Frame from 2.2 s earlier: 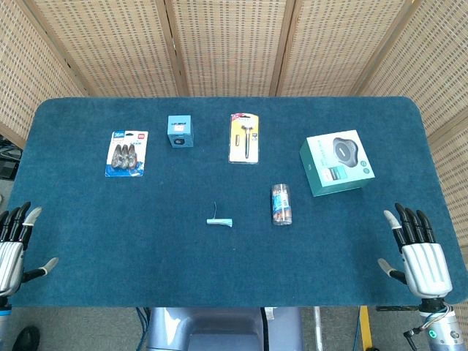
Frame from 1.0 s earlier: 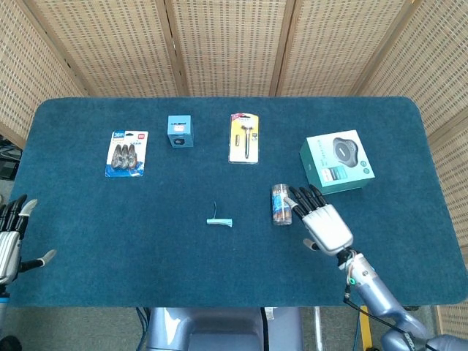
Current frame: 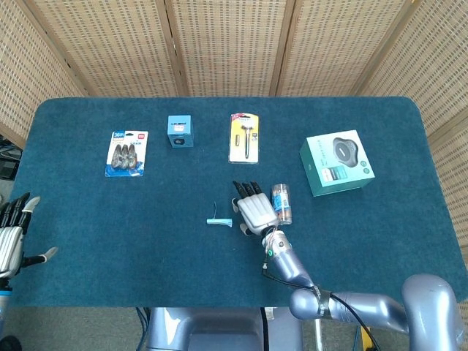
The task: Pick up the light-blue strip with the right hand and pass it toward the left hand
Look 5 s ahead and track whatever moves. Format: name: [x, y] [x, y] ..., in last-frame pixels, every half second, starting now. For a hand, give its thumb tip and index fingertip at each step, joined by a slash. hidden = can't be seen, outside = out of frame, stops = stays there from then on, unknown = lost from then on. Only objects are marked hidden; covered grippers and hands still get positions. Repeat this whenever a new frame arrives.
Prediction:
light-blue sticky note pad: [219, 222] [219, 222] [219, 222] [219, 222] [219, 223] [217, 225] [214, 231] [209, 240] [204, 243] [197, 243] [189, 245]
thin light-blue paper strip: [215, 211] [215, 211] [215, 211] [215, 211] [215, 211] [213, 214] [207, 220] [200, 229] [194, 233] [186, 233] [178, 235]
left robot hand: [56, 249]/[39, 197] [56, 249]/[39, 197] [55, 248]/[37, 197] [54, 248]/[36, 197] [54, 248]/[36, 197] [56, 247]/[38, 196] [73, 235]/[68, 192] [117, 221]/[130, 194] [155, 223]/[169, 205] [159, 222]/[173, 205] [163, 225]/[176, 208]
right robot hand: [241, 225]/[236, 211] [233, 228]/[229, 215] [228, 228]/[225, 216] [226, 228]/[225, 217] [226, 227]/[226, 219] [225, 227]/[225, 221] [222, 232]/[221, 226] [218, 241]/[216, 235] [214, 243]/[211, 237] [206, 242]/[203, 236] [198, 244]/[196, 238]

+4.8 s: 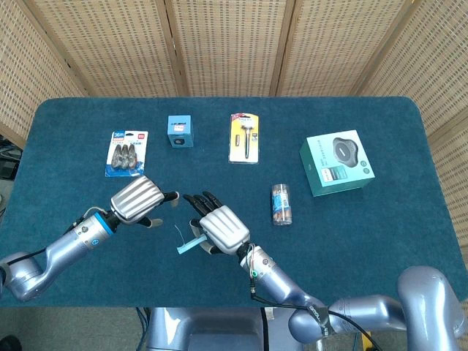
light-blue sticky note pad: [192, 244] [186, 246] [186, 245] [187, 241] [189, 240] [188, 239] [190, 238] [191, 237] [199, 230] [214, 218] [224, 215]
thin light-blue paper strip: [181, 235] [175, 235] [175, 235] [176, 232] [178, 230] [177, 230] [178, 231] [180, 229] [176, 223] [146, 208] [142, 211]
left robot hand: [162, 222]/[175, 205] [166, 230]/[178, 212] [168, 233]/[177, 217] [170, 232]/[179, 217] [168, 228]/[175, 216] [173, 229]/[177, 220] [175, 227]/[173, 223] [176, 226]/[174, 223] [168, 222]/[167, 219] [138, 208]/[136, 205] [119, 204]/[129, 174]
right robot hand: [201, 243]/[198, 237] [195, 245]/[192, 239] [195, 243]/[192, 238] [196, 241]/[193, 235] [197, 239]/[195, 233] [197, 239]/[195, 233] [199, 238]/[196, 232] [199, 236]/[197, 231] [207, 230]/[205, 224] [222, 218]/[220, 212] [232, 221]/[222, 192]

